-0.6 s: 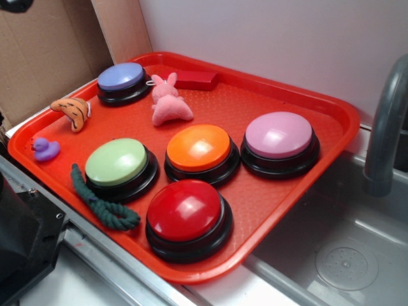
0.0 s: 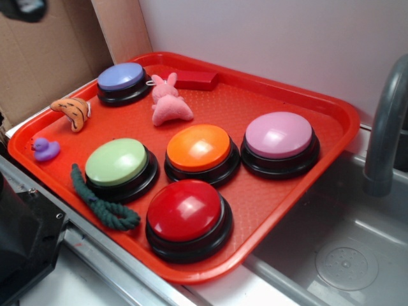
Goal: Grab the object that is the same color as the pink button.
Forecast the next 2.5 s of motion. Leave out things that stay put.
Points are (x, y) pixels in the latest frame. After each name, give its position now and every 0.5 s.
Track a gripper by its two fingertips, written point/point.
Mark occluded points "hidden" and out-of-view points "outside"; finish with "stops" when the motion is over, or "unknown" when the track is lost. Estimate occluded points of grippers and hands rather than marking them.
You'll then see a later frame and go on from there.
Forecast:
pink plush bunny: (170, 103) (170, 103) (170, 103) (170, 103) (167, 103) (147, 102)
robot's right gripper: (9, 15)/(44, 23) (76, 53)/(127, 50) (119, 90)/(165, 80) (140, 111)/(182, 101) (152, 115)/(182, 107) (147, 113)/(171, 111)

